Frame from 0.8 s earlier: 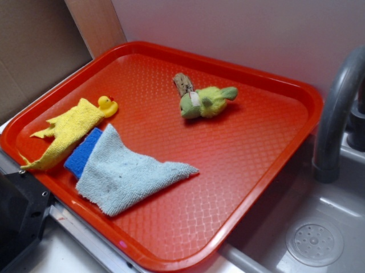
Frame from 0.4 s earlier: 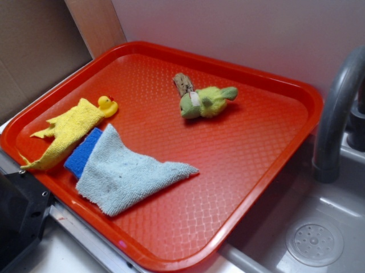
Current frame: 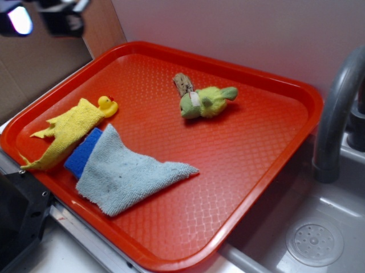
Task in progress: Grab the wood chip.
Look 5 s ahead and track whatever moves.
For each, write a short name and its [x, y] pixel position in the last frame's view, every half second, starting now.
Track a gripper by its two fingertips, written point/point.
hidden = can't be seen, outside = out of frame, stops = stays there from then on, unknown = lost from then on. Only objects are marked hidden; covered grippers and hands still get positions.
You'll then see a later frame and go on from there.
brown wood chip: [184, 85] [184, 85] [185, 85] [191, 81] [186, 77] [181, 76] [180, 76] [180, 76] [180, 76] [181, 76] [184, 75]
robot's right gripper: [43, 27]/[85, 26] [152, 55]/[195, 43] [188, 81]/[228, 74] [184, 85]/[223, 79] [168, 82]/[205, 77] [157, 82]/[194, 76] [162, 76]/[199, 71] [170, 72]/[207, 66] [171, 71]/[208, 67] [171, 69]/[206, 66] [177, 68]/[200, 65]

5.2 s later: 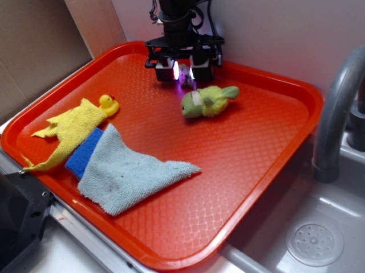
robot's right gripper: [174, 68]/[197, 66] [99, 26]/[108, 27] outside outside [94, 1]/[127, 4] [143, 42]/[178, 44] [171, 63]/[204, 64] [175, 69]/[207, 71] [171, 66]/[202, 69] [176, 66]/[194, 68] [176, 66]/[194, 68]

